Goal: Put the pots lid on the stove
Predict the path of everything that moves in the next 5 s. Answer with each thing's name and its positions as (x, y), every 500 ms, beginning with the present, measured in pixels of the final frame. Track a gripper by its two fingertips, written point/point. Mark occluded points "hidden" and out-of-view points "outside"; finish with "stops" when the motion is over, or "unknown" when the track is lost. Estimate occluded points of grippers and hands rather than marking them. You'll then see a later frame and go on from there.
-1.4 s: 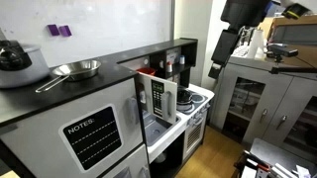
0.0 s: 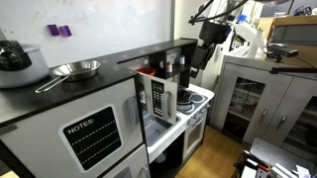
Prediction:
gripper: (201, 68)/(193, 76) (196, 69)/(188, 76) (195, 69)/(186, 75) (195, 69)/(186, 74) (195, 69)/(186, 74) (196, 70)/(188, 76) (190, 74)/(183, 80) (191, 78)/(185, 84) (191, 82)/(184, 88) (188, 84)/(182, 91) (187, 86)/(180, 93)

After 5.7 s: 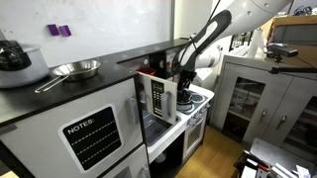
glass pot lid with black knob: (184, 95) (184, 95) (184, 95) (184, 95) (184, 95) (184, 95) (184, 95) (184, 95) (186, 92) (192, 90) (195, 89)
gripper: (187, 88)/(180, 94) (187, 88)/(180, 95) (187, 89)/(180, 95) (186, 89)/(179, 95) (186, 89)/(180, 96) (185, 92)/(181, 96) (184, 93)/(182, 95) (185, 91)/(183, 94) (186, 88)/(184, 90) (193, 86)/(191, 88) (197, 85)/(195, 87)

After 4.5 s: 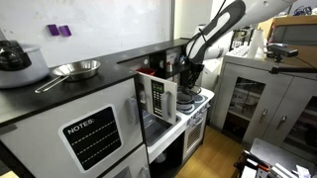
glass pot lid with black knob: (192, 90) (195, 89) (198, 87) (198, 88) (200, 90) (203, 94) (201, 97) stops
gripper: (193, 86)/(190, 88) (197, 85)/(195, 87) (199, 83)/(197, 85) (200, 84)/(198, 85) (202, 86)/(199, 88) (205, 90)/(202, 92) (203, 94)/(200, 95) (202, 94)/(199, 95) (205, 92)/(198, 95) (207, 87)/(198, 91) (218, 84)/(209, 88)

